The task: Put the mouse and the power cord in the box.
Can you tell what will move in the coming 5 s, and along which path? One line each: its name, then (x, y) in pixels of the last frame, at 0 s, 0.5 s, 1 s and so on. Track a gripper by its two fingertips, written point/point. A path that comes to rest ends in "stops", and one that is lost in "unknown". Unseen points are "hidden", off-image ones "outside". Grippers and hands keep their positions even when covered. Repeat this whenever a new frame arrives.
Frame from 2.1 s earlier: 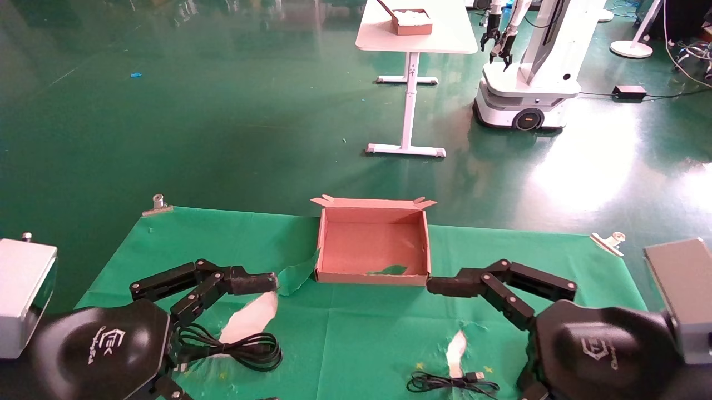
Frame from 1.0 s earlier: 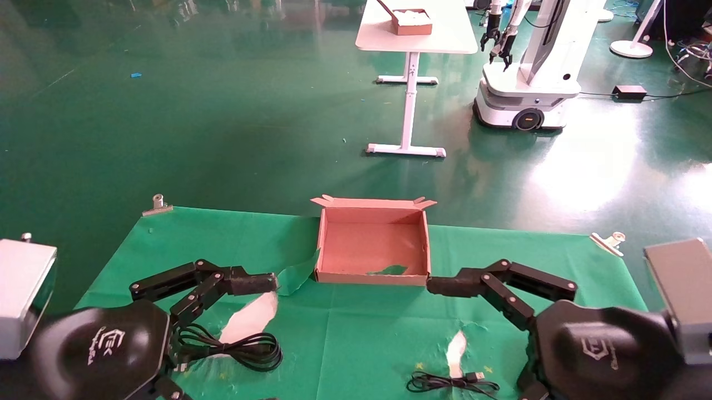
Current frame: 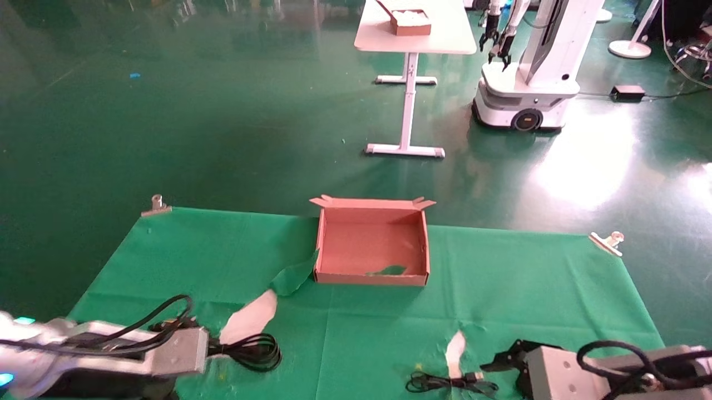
coiled black power cord: (229, 349) (229, 349) (229, 349) (229, 349) (230, 349) (231, 349) (231, 349) (231, 344) (231, 339) (230, 334) (270, 305)
black wired mouse: (542, 374) (542, 374) (542, 374) (542, 374) (542, 374) (542, 374) (542, 374) (541, 374) (541, 374) (541, 374) (541, 357)
robot's left gripper: outside/(228, 349) (228, 375)/(230, 328) (227, 363)/(228, 319) (226, 361)/(226, 318) (231, 359)/(230, 316) (233, 358)/(232, 316) (233, 358)/(232, 316) (234, 356)/(233, 318) (236, 350)/(235, 325) (236, 342)/(236, 333) (268, 307)/(268, 301)
robot's right gripper: outside/(485, 368) outside/(491, 361) outside/(494, 366) outside/(483, 381) outside/(485, 399) outside/(468, 367) (460, 388)/(449, 341) (458, 383)/(448, 342) (454, 377)/(448, 353) (451, 369)/(449, 362) (464, 316)/(463, 312)

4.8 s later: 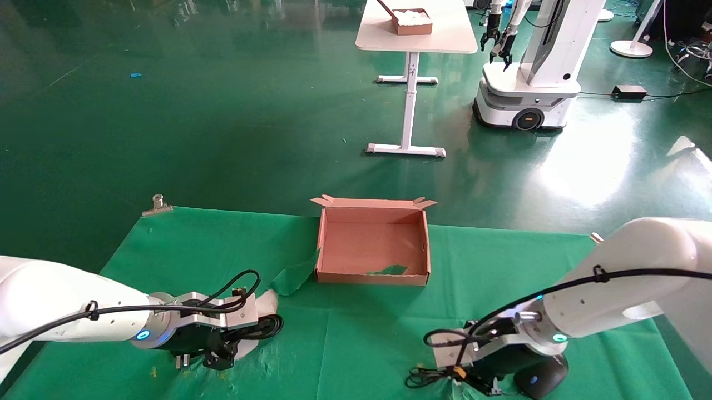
coiled black power cord: (230, 334) (330, 260) (387, 251) (389, 257) (394, 271) stops
black wired mouse: (541, 374) (541, 331) (531, 266) (528, 269) (546, 266) (464, 227) (388, 228) (368, 230) stops
robot's left gripper: (245, 329)/(244, 323) (333, 270)/(332, 264) (378, 253)/(378, 248) (380, 256)/(380, 249) (374, 257)/(374, 238) (296, 242)/(290, 210) (274, 248)/(266, 212) (274, 249)/(265, 212) (274, 250)/(265, 213) (281, 286)/(269, 250) (306, 332)/(289, 295)
robot's right gripper: (454, 349)/(454, 344) (490, 263)/(489, 260) (543, 218)/(543, 215) (554, 207)/(554, 204) (537, 198)/(537, 194) (462, 168)/(461, 164) (374, 172)/(373, 169) (361, 206)/(360, 203) (363, 210)/(361, 204) (357, 244)/(355, 222) (350, 284)/(357, 242)

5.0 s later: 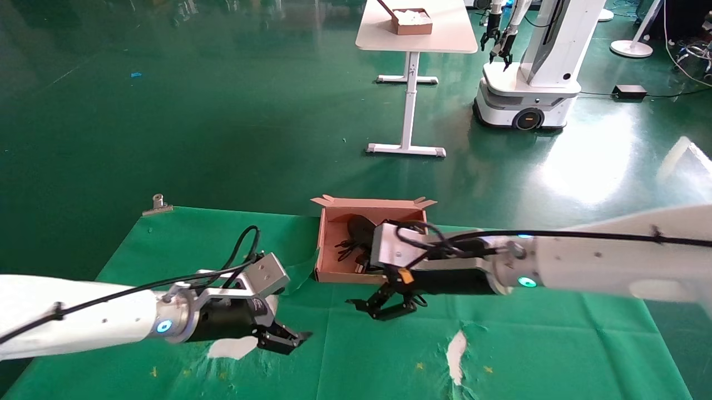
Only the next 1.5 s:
robot's left gripper: (306, 332)/(289, 295) (324, 349)/(306, 305) (304, 364)/(294, 295) outside/(260, 301)
robot's right gripper: (350, 284)/(357, 242) (362, 306)/(377, 250) (402, 341)/(415, 267) (442, 394)/(445, 292)

